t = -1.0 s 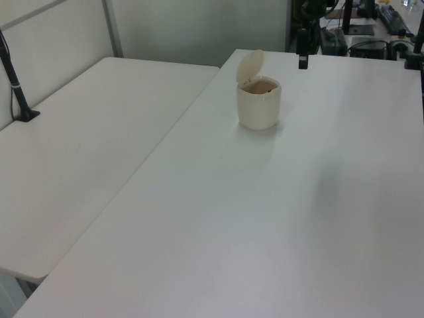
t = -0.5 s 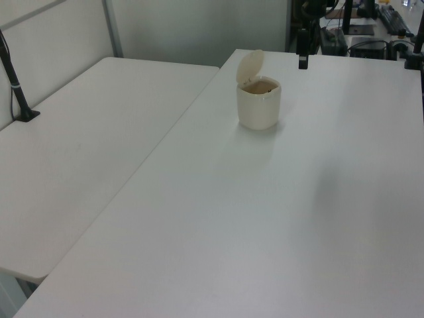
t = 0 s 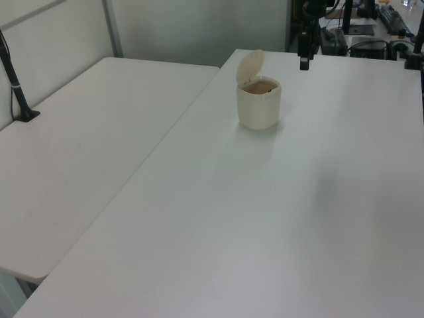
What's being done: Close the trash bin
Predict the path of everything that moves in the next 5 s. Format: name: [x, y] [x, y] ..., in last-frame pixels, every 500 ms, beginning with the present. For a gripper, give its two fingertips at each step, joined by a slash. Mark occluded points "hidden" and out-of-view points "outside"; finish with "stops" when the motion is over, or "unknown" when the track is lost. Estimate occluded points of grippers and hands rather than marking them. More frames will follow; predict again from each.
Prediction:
cream trash bin lid: [250, 68] [250, 68] [250, 68] [250, 68] [250, 68] [250, 68] [250, 68] [250, 68] [251, 68] [255, 75] [257, 82]
gripper: [309, 59]/[305, 69] [308, 59]/[304, 68] [297, 60]/[295, 64] [276, 52]/[274, 53] [257, 41]/[257, 41] [255, 36]/[255, 37] [258, 45]/[258, 45] [256, 50]/[256, 50] [254, 55]/[253, 55] [262, 67]/[261, 67] [267, 81]/[267, 81]

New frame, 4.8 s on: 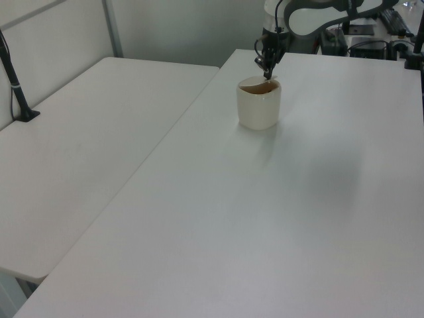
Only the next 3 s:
gripper: [267, 77]/[267, 77] [268, 88]/[267, 89] [266, 86]/[265, 87] [273, 69]/[272, 70] [294, 64]/[293, 65] [312, 61]/[308, 65] [315, 54]/[306, 68]

